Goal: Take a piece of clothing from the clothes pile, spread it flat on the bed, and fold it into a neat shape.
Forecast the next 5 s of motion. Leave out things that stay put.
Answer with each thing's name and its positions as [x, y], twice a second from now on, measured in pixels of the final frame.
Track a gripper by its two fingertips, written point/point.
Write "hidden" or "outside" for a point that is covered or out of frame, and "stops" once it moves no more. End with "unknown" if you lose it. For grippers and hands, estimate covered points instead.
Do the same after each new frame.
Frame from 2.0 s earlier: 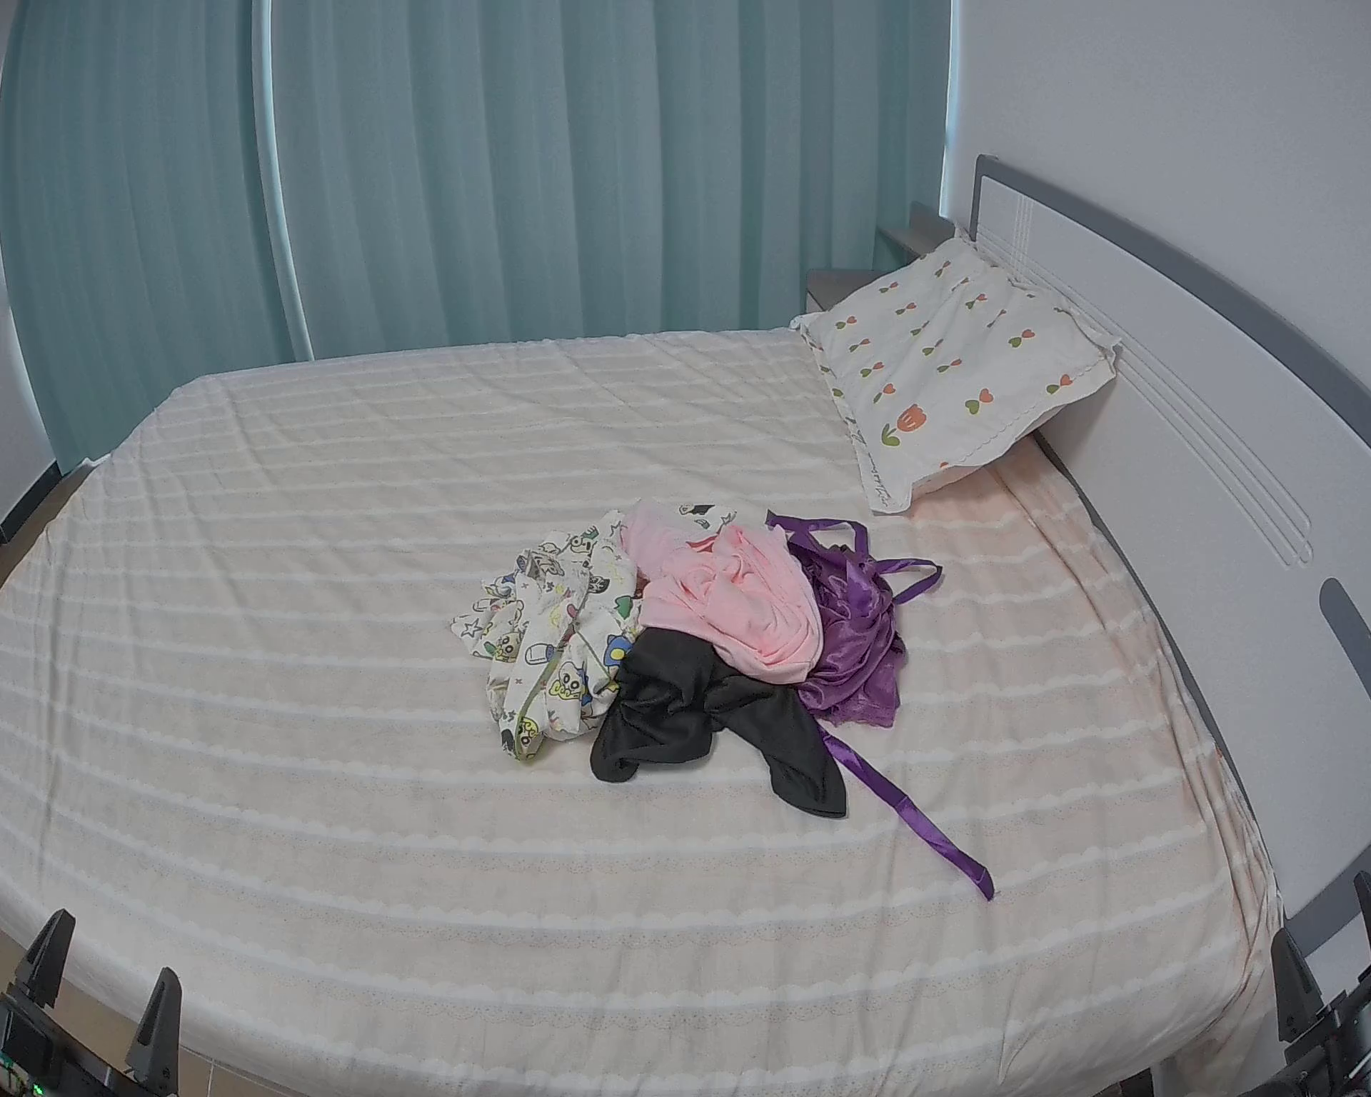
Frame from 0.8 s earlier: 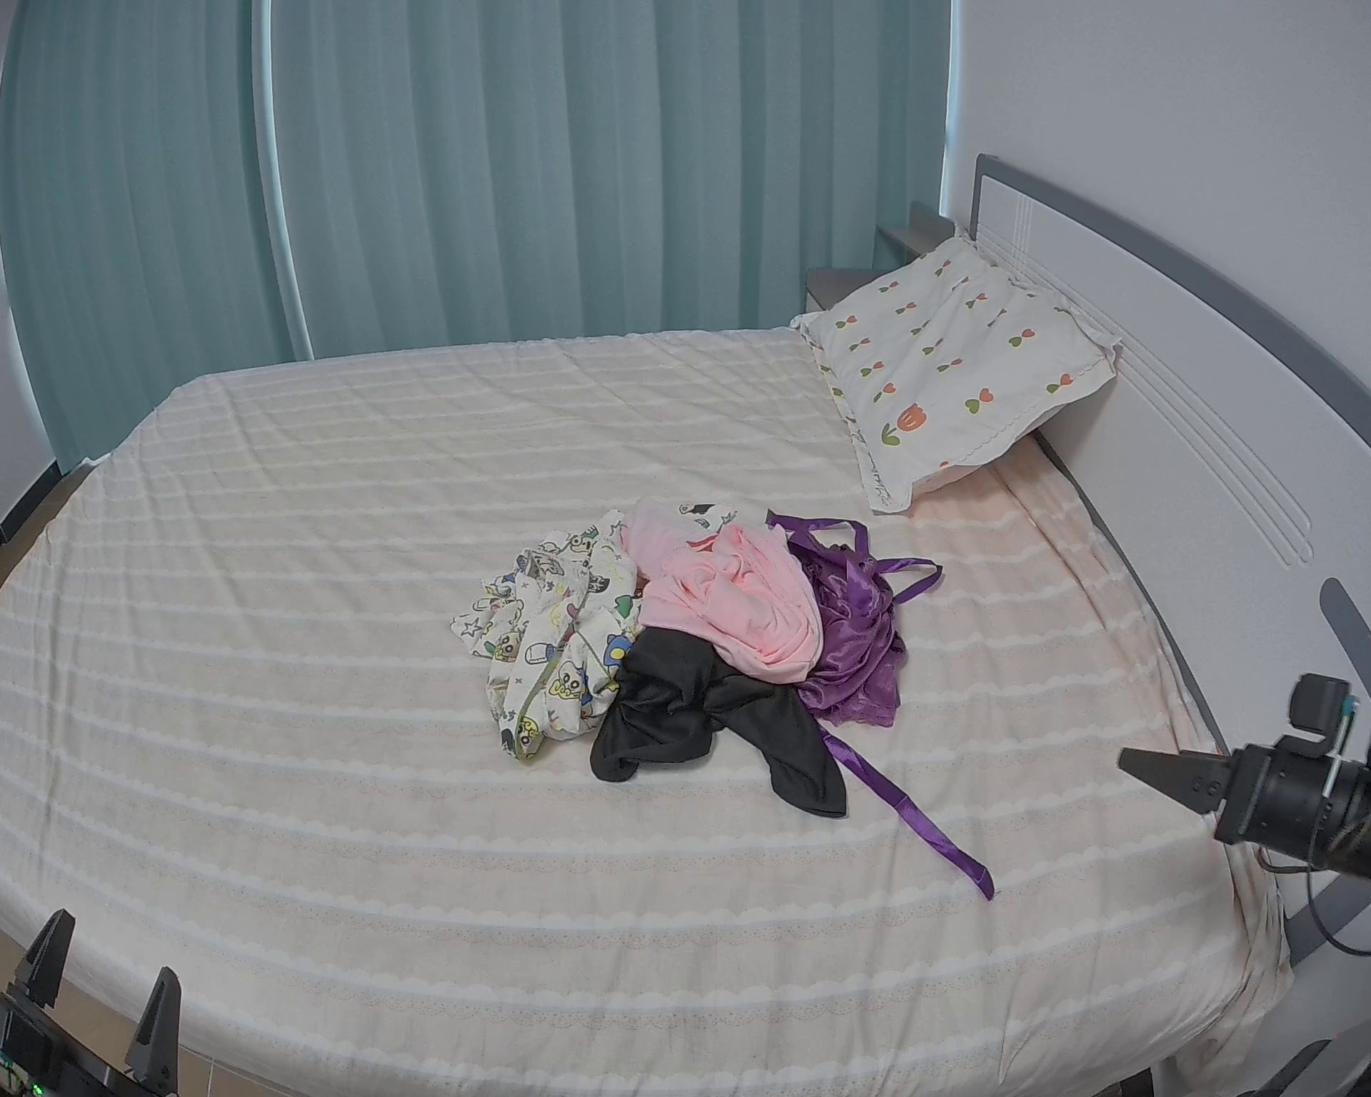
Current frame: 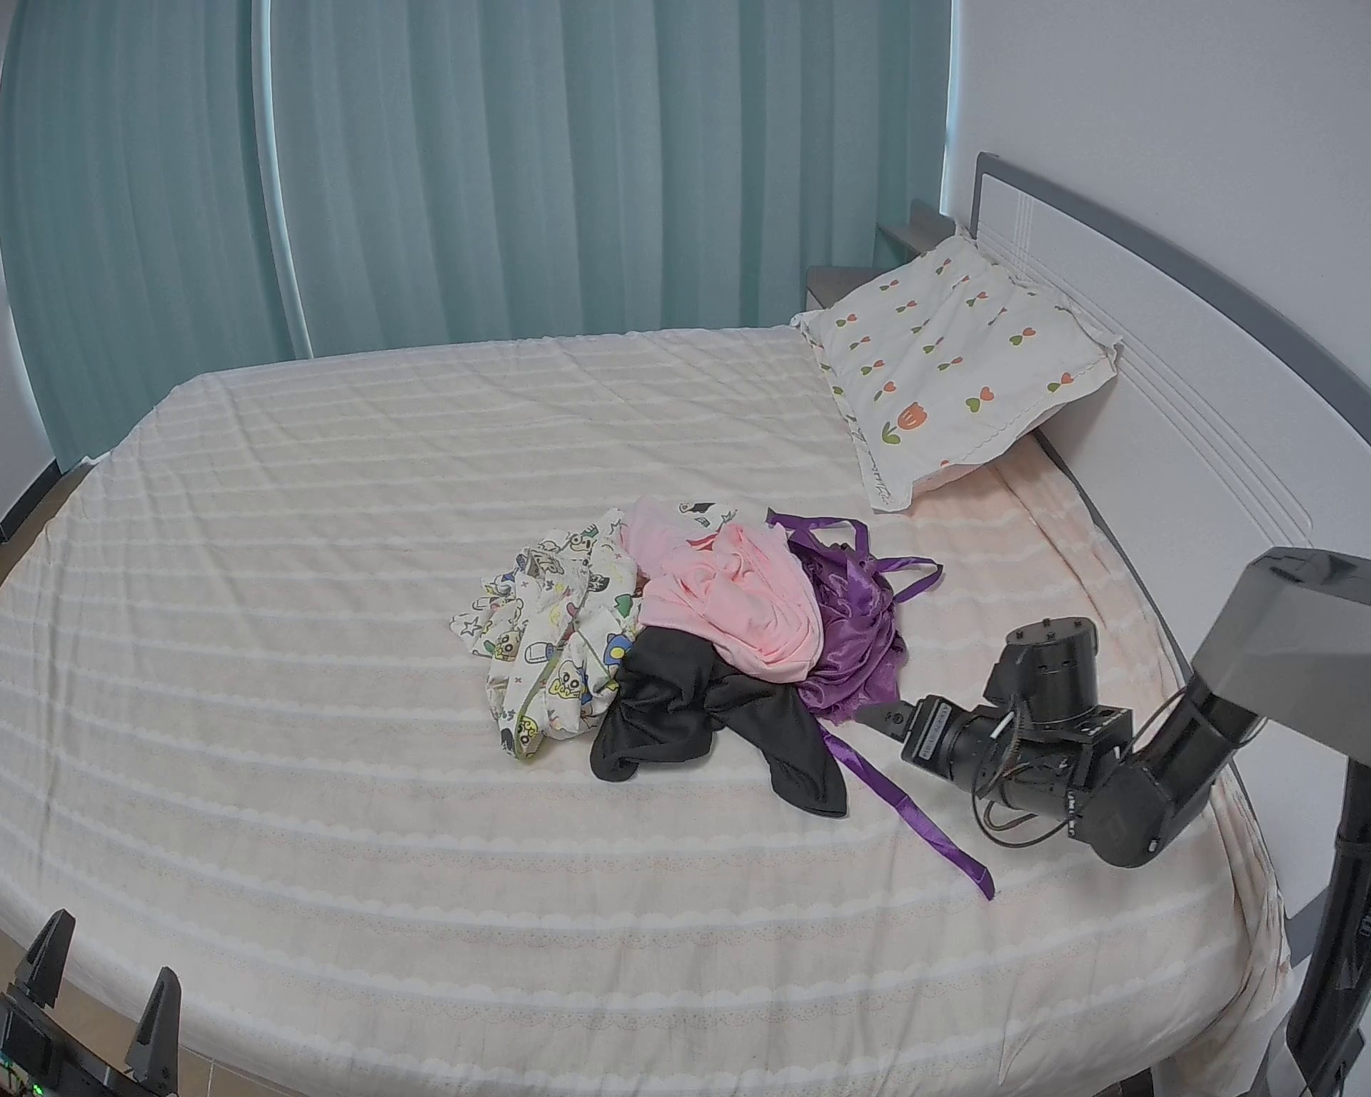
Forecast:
black T-shirt: [713, 703] [713, 703] [713, 703] [715, 705] [726, 719] [733, 727] stops
robot's left gripper: [69, 915]/[167, 970] [68, 914]/[167, 970] [69, 914]/[167, 970] [69, 915]/[168, 970] [74, 916]/[173, 975] [81, 883]/[172, 964] [190, 859]/[283, 920] [339, 822]/[436, 821] [498, 785]/[597, 759] [575, 771]/[663, 741] [616, 755]/[642, 747]
robot's right gripper: [863, 711]/[938, 750] [798, 734]/[876, 767] [774, 742]/[853, 772] [803, 769]/[807, 771] [848, 803]/[853, 805] [870, 799]/[874, 801] [870, 800]/[874, 802] [869, 796]/[874, 798] [871, 792]/[875, 794] stops

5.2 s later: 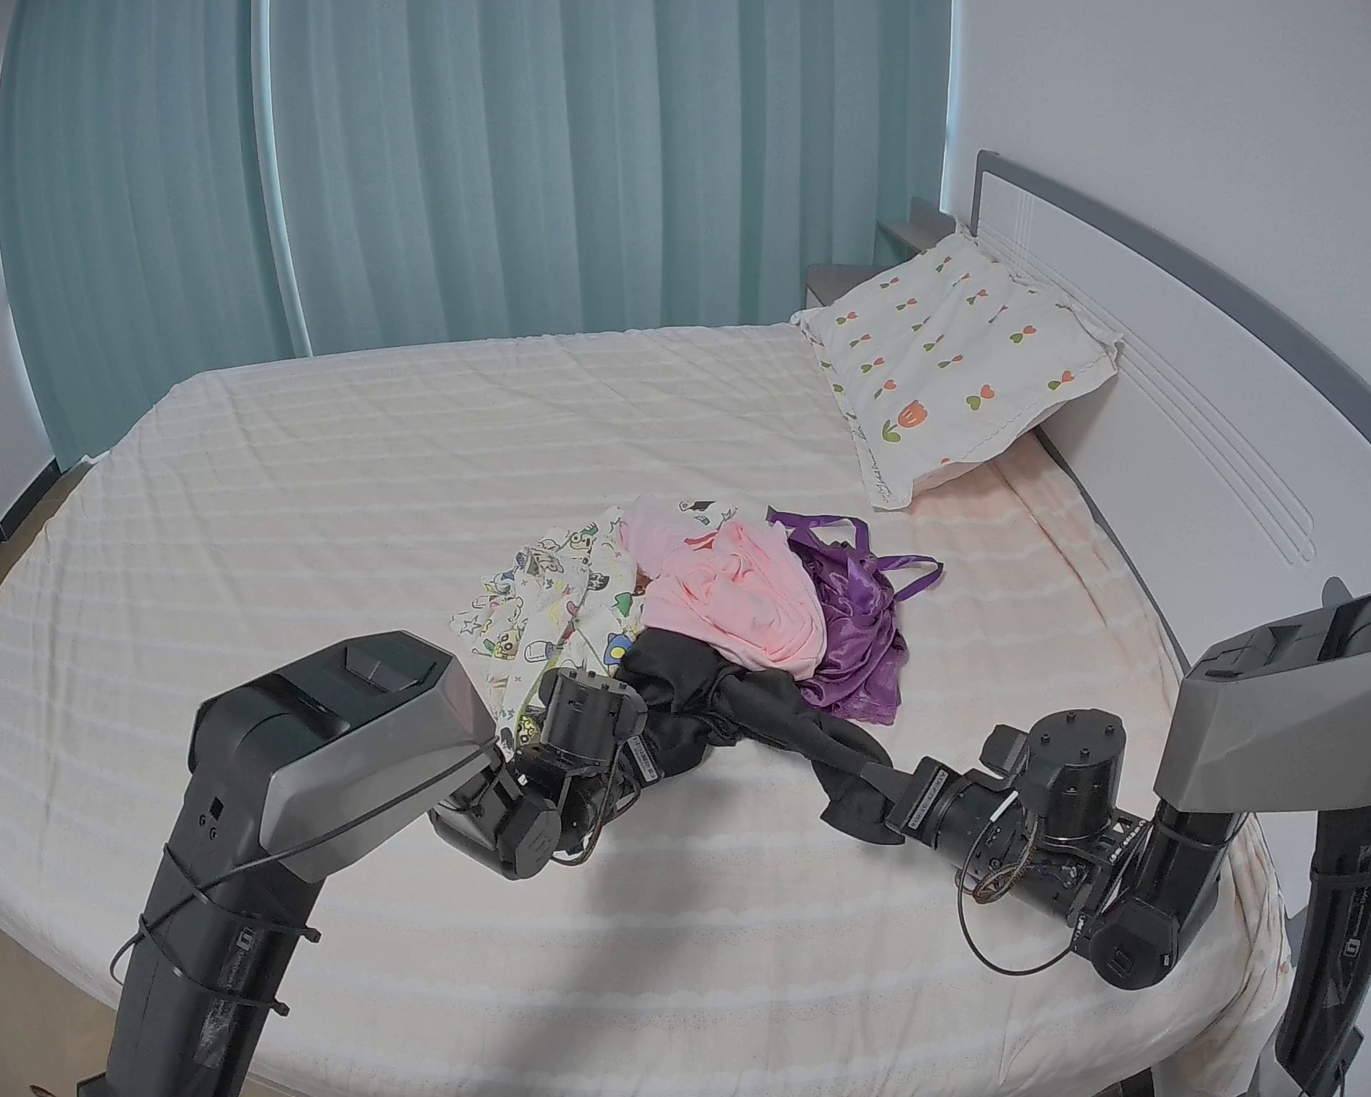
black T-shirt: [741, 722] [750, 724] [756, 705] [765, 694] [767, 697] [757, 702] [749, 706] [741, 710] [739, 718] [739, 726] [740, 735]
robot's left gripper: [614, 756]/[620, 753] [597, 673]/[604, 669] [495, 521]/[503, 515] [485, 606]/[492, 600] [485, 664]/[493, 659] [471, 678]/[479, 672] [443, 650]/[450, 644] [427, 634]/[434, 628] [414, 623]/[421, 617] [399, 621]/[406, 615] [388, 632]/[395, 626]
robot's right gripper: [870, 769]/[874, 771] [882, 673]/[885, 676] [991, 452]/[992, 457] [973, 525]/[975, 529] [972, 540]/[973, 544] [972, 555]/[973, 559] [981, 539]/[983, 542] [982, 537]/[984, 541] [976, 512]/[979, 516] [971, 506]/[974, 511] [984, 505]/[986, 509]

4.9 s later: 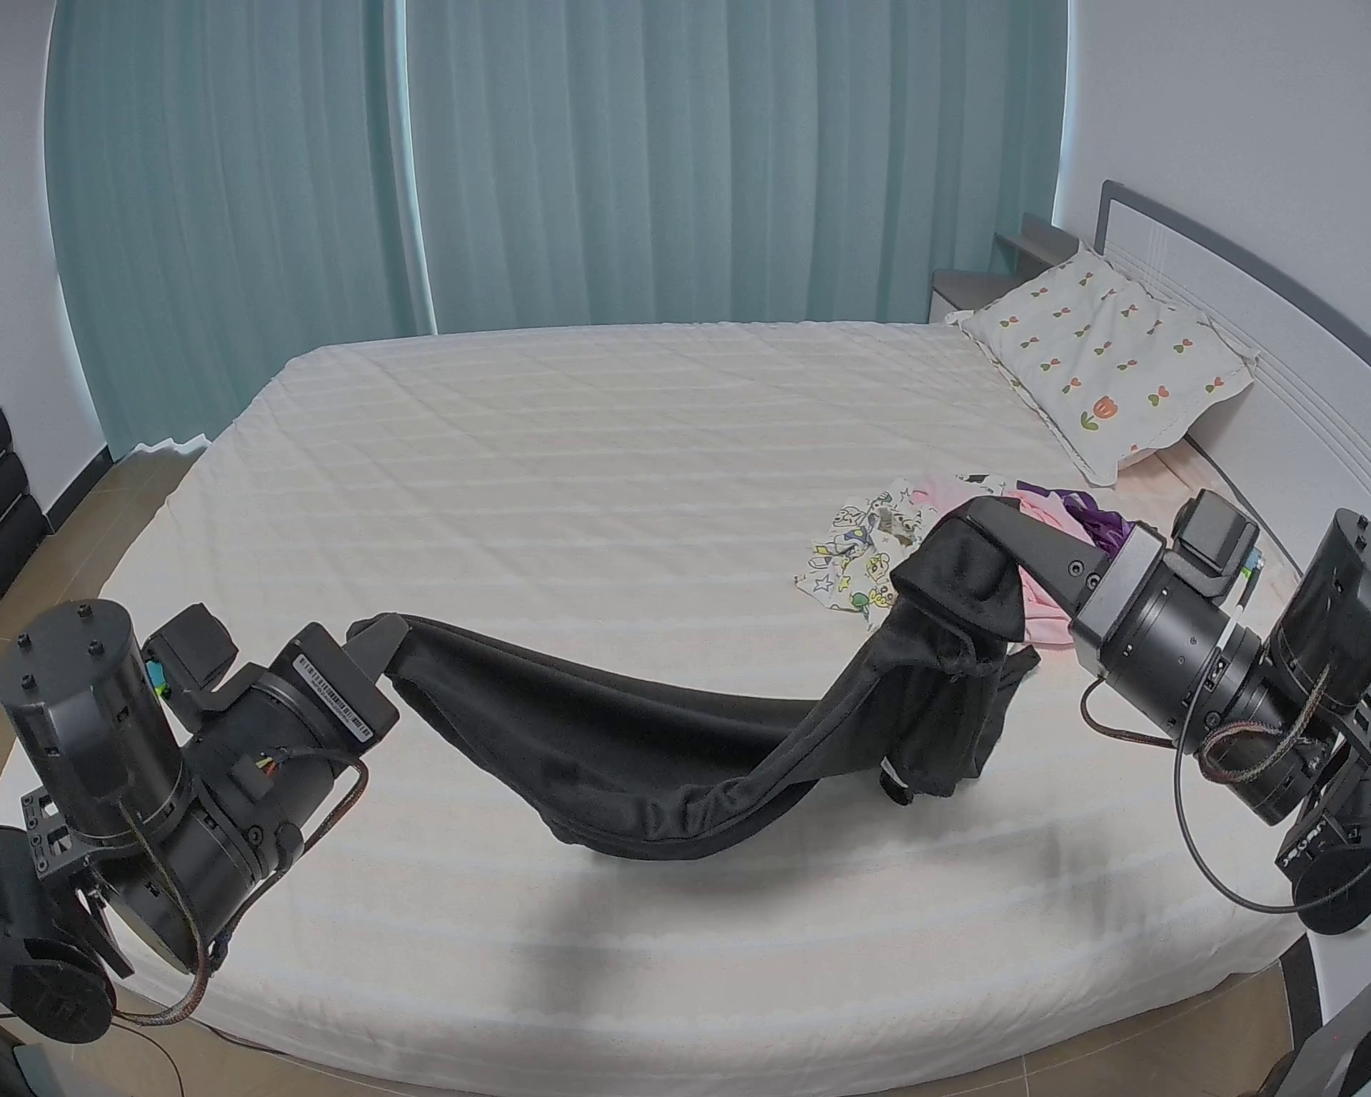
black T-shirt: [739, 733] [744, 744] [749, 754] [784, 736] [799, 719] [788, 689] [769, 691] [752, 744] [743, 799] [734, 835] [725, 863]
robot's left gripper: [390, 631]/[397, 625] [387, 651]/[394, 645] [383, 674]/[390, 669] [318, 658]/[323, 652] [205, 518]/[208, 509] [291, 518]/[297, 510] [372, 533]/[378, 526] [420, 532]/[426, 526] [456, 586]/[462, 581] [449, 653]/[516, 592] [412, 646]/[479, 587]
robot's right gripper: [981, 506]/[983, 510] [1000, 530]/[1002, 534] [1025, 578]/[1027, 581] [1154, 554]/[1152, 557] [1298, 262]/[1294, 270] [1138, 253]/[1138, 260] [1035, 309]/[1036, 314] [1007, 357]/[1009, 362] [962, 417]/[964, 421] [908, 502]/[935, 536] [919, 540]/[972, 599]

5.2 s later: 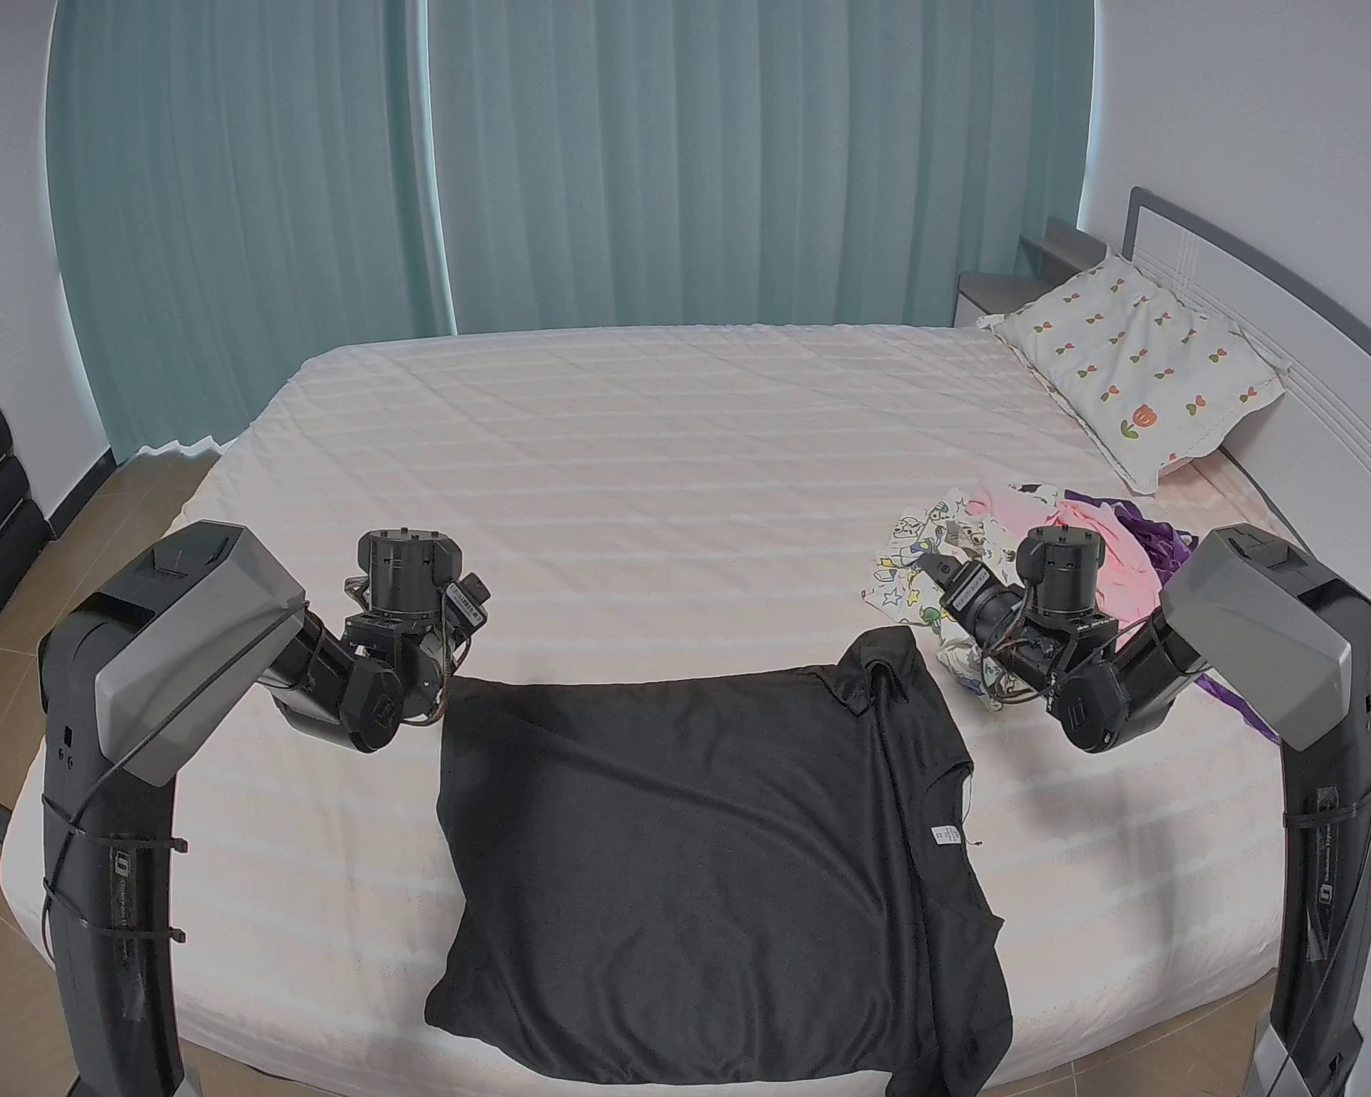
black T-shirt: [722, 874] [722, 874] [722, 869] [724, 839] [722, 828] [713, 829] [708, 833] [707, 834] [703, 868] [703, 912] [703, 921]
robot's left gripper: [402, 643]/[470, 584] [384, 782]/[458, 729] [369, 894]/[442, 842] [400, 969]/[483, 927] [424, 949]/[503, 909] [420, 970]/[425, 968] [376, 999]/[407, 991] [361, 939]/[445, 897] [363, 914]/[438, 863] [368, 918]/[440, 864] [376, 916]/[441, 856]
robot's right gripper: [925, 561]/[978, 619] [954, 668]/[1010, 722] [996, 740]/[1047, 794] [1012, 779]/[1058, 837] [1012, 780]/[1058, 838] [1013, 781]/[1058, 839] [1014, 789]/[1060, 847] [1010, 794]/[1058, 851] [999, 787]/[1048, 843] [965, 718]/[1014, 776] [894, 664]/[946, 726]

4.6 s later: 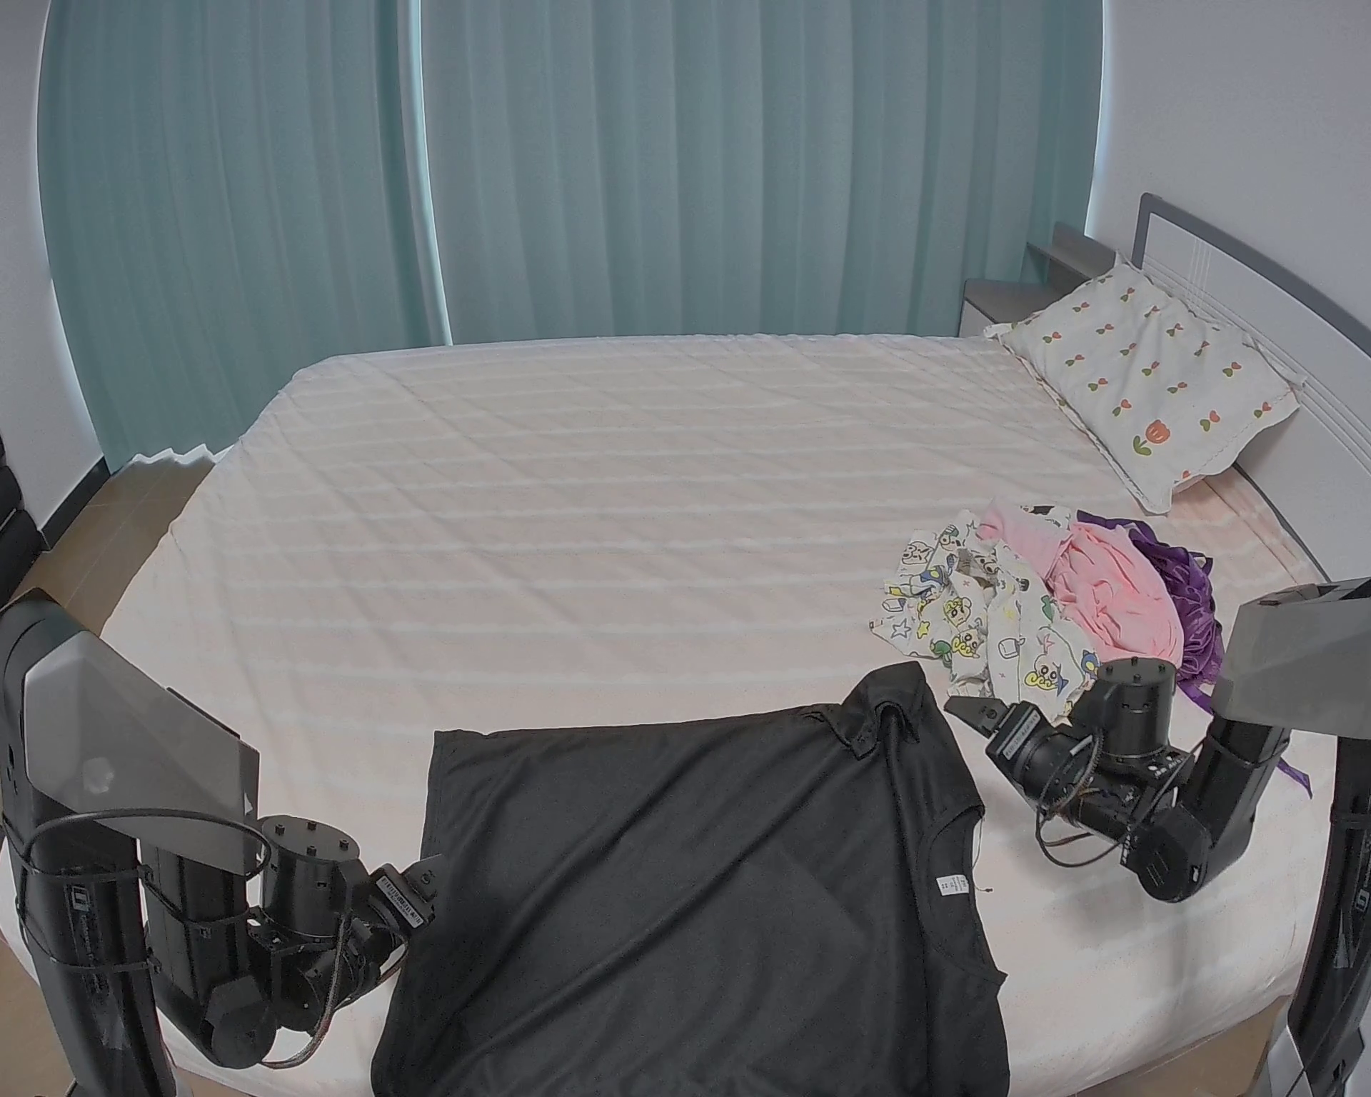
robot's left gripper: [369, 918]/[440, 864] [377, 917]/[442, 856] [378, 929]/[444, 869] [378, 931]/[442, 869] [379, 932]/[442, 871] [376, 931]/[439, 869] [375, 929]/[436, 867] [375, 929]/[435, 864] [363, 867]/[426, 805] [391, 773]/[458, 718] [420, 746]/[491, 703]
robot's right gripper: [953, 703]/[1002, 762] [881, 663]/[934, 725] [882, 674]/[885, 677] [888, 636]/[898, 647] [843, 655]/[898, 716] [873, 685]/[876, 688] [884, 604]/[887, 607] [872, 545]/[921, 602] [902, 600]/[953, 657] [915, 640]/[969, 697] [927, 665]/[983, 718]

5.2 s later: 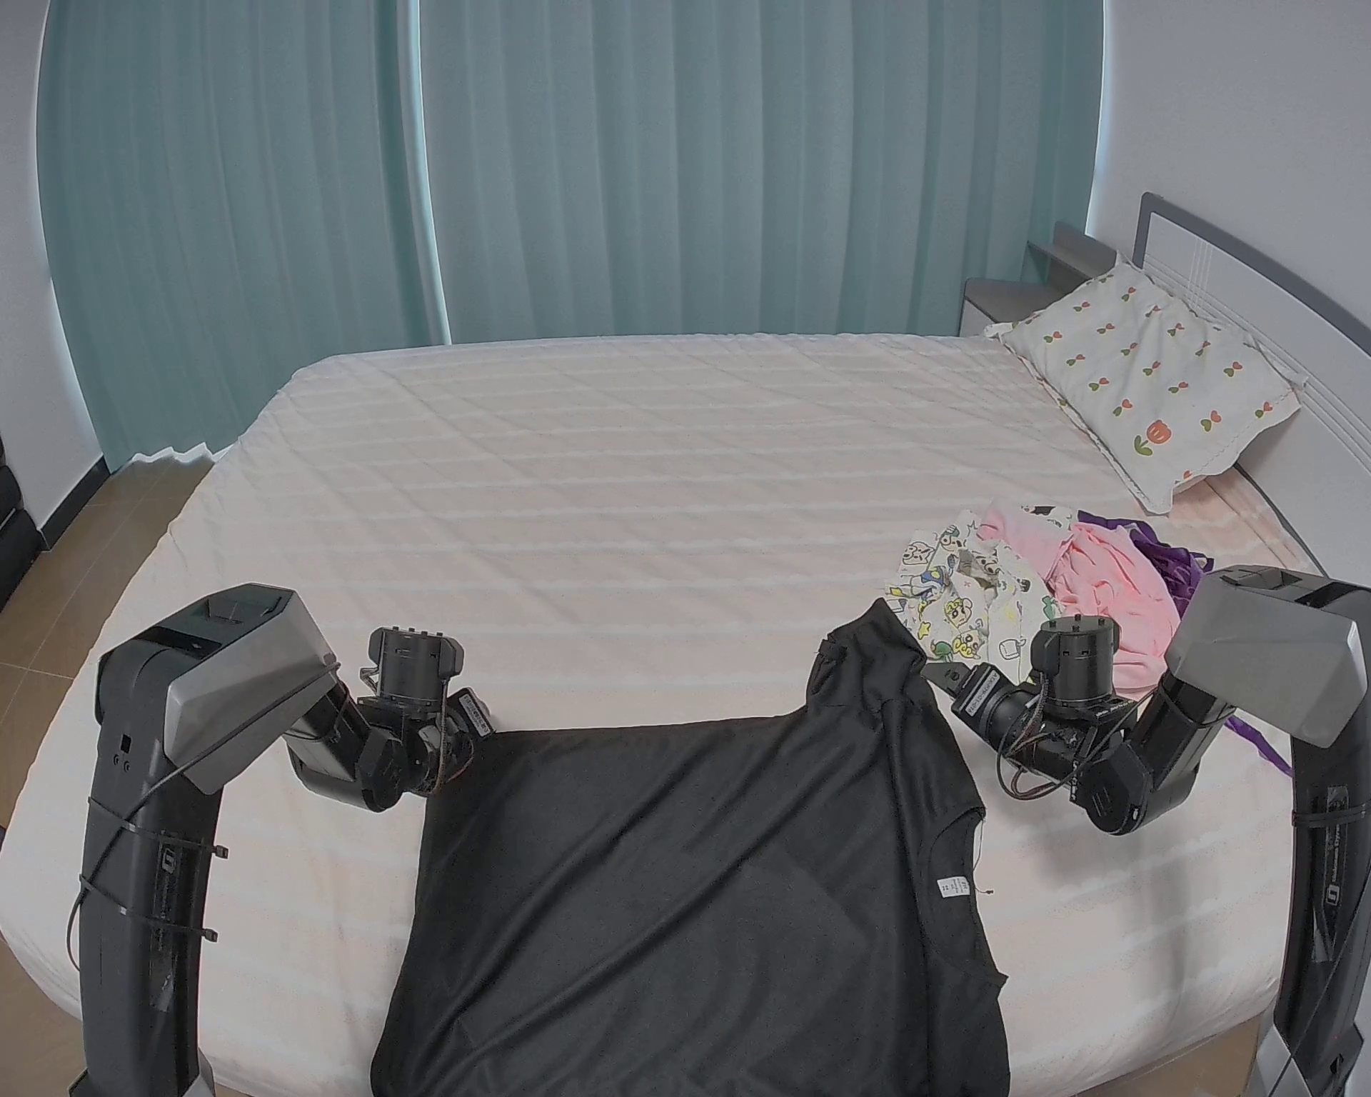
black T-shirt: [707, 913] [696, 906] [677, 898] [677, 900] [677, 902] [692, 900] [699, 900] [700, 900] [706, 865] [710, 832] [710, 814]
robot's left gripper: [432, 740]/[482, 711] [399, 704]/[404, 700] [369, 669]/[374, 666] [331, 707]/[393, 661] [315, 726]/[378, 674] [314, 761]/[382, 710] [324, 789]/[395, 740] [338, 843]/[411, 791] [348, 930]/[419, 876] [360, 970]/[434, 920] [376, 939]/[447, 890]
robot's right gripper: [929, 670]/[986, 722] [943, 701]/[1002, 749] [937, 756]/[999, 795] [912, 824]/[980, 849] [950, 870]/[954, 870] [1004, 829]/[1007, 830] [1026, 806]/[1039, 806] [995, 795]/[1063, 817] [997, 803]/[1051, 853] [1006, 816]/[1052, 871] [1007, 828]/[1051, 886]

